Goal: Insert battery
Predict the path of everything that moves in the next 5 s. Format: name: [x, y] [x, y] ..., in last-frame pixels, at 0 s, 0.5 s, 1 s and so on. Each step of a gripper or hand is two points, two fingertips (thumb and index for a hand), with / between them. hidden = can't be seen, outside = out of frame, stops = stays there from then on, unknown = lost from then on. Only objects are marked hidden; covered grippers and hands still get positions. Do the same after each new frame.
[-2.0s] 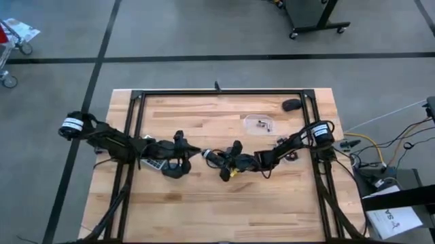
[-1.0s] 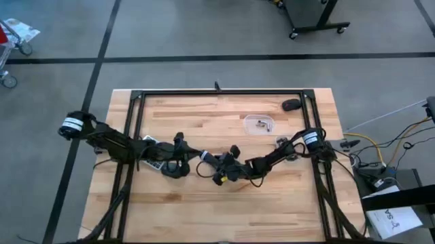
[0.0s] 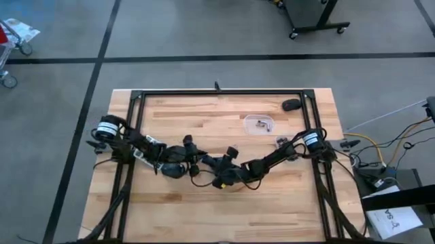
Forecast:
right gripper: [213, 158]/[209, 165] [212, 157]/[208, 165] [212, 156]/[208, 165] [212, 155]/[207, 165] [214, 157]/[210, 165] [216, 160]/[214, 166] [216, 161]/[214, 166] [215, 160]/[214, 165] [220, 158]/[219, 163] [220, 158]/[219, 163] [216, 161]/[214, 165]

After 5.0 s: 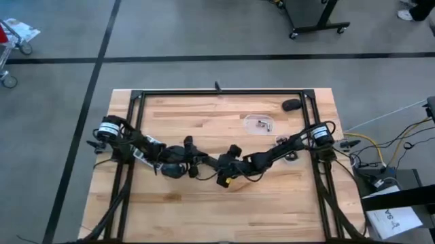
black remote with blue button: [212, 163] [209, 162] [207, 162] [204, 162] [205, 162] [203, 160] [198, 159] [191, 157] [187, 153] stops
left gripper: [209, 155]/[206, 163] [206, 155]/[204, 164] [203, 156]/[201, 166] [200, 156]/[199, 167] [208, 157]/[208, 167] [205, 156]/[205, 164] [198, 156]/[197, 163] [192, 153]/[191, 161] [188, 149]/[186, 157] [192, 149]/[190, 158] [207, 148]/[206, 155]
right gripper: [216, 161]/[214, 165] [215, 159]/[215, 164] [215, 158]/[215, 164] [214, 157]/[215, 163] [214, 156]/[215, 163] [216, 156]/[217, 165] [220, 155]/[221, 167] [225, 153]/[225, 167] [231, 149]/[230, 164] [244, 141]/[242, 156] [260, 124]/[258, 137]

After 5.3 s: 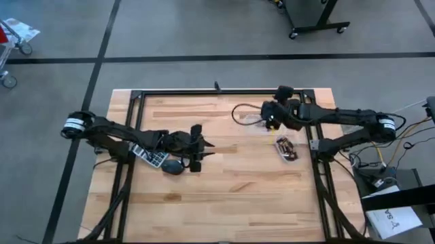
black wireless mouse: [292, 105] [292, 105] [292, 105] [292, 105] [292, 105] [291, 106] [283, 104] [265, 109] [240, 130] [224, 147] [219, 155]
left gripper: [215, 146]/[215, 153] [210, 145]/[210, 151] [203, 138]/[204, 144] [199, 139]/[200, 144] [198, 139]/[199, 144] [198, 139]/[199, 145] [201, 140]/[201, 146] [206, 135]/[206, 145] [212, 134]/[210, 147] [216, 145]/[213, 155] [215, 150]/[213, 157]
right gripper: [269, 114]/[267, 125] [280, 100]/[279, 112] [287, 97]/[290, 111] [289, 98]/[293, 112] [289, 99]/[293, 112] [289, 100]/[293, 112] [280, 99]/[286, 109] [260, 107]/[268, 114] [237, 127]/[241, 137] [221, 143]/[223, 153] [216, 150]/[218, 161]
hand on the right: outside outside [321, 242]/[326, 227] [315, 237]/[319, 220] [312, 232]/[318, 218] [310, 231]/[318, 219] [314, 239]/[320, 224] outside outside outside outside

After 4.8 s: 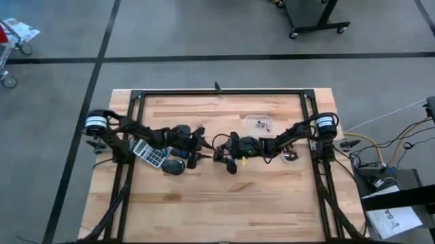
black wireless mouse: [220, 154] [218, 157] [222, 156] [225, 156] [226, 157] [226, 157] [227, 158] stops
left gripper: [215, 149]/[213, 157] [215, 150]/[213, 157] [215, 149]/[214, 155] [215, 147]/[214, 154] [216, 147]/[215, 153] [219, 141]/[219, 146] [222, 140]/[222, 145] [223, 144]/[222, 149] stops
right gripper: [217, 149]/[218, 160] [215, 151]/[217, 162] [220, 150]/[220, 162] [230, 149]/[229, 161] [250, 142]/[249, 153] [267, 136]/[266, 145] [272, 134]/[271, 142] stops

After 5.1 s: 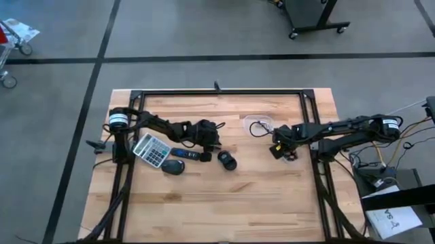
left gripper: [222, 144]/[222, 149] [217, 145]/[216, 150] [214, 145]/[213, 150] [215, 145]/[214, 150] [213, 146]/[212, 150] [211, 156]/[211, 161] [220, 161]/[220, 166] [218, 165]/[217, 169] [221, 165]/[220, 169] [225, 165]/[224, 169] [223, 161]/[222, 165]
right gripper: [275, 134]/[273, 142] [277, 130]/[276, 138] [275, 132]/[274, 139] [271, 132]/[270, 140] [270, 132]/[268, 140] [275, 130]/[273, 138] [266, 129]/[264, 135] [252, 143]/[252, 150] [245, 150]/[246, 156] [241, 154]/[241, 161] [240, 155]/[241, 163]

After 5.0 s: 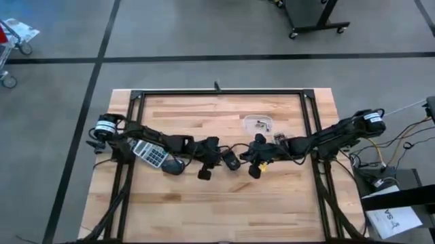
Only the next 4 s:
left gripper: [223, 161]/[222, 165] [220, 144]/[219, 148] [222, 157]/[220, 161] [222, 157]/[220, 162] [222, 157]/[221, 164] [221, 156]/[220, 165] [219, 154]/[218, 165] [220, 145]/[218, 161] [218, 142]/[217, 156]
right gripper: [240, 155]/[241, 163] [235, 159]/[237, 167] [234, 161]/[234, 169] [234, 160]/[234, 168] [235, 160]/[234, 168] [234, 157]/[233, 165] [232, 152]/[229, 161] stops

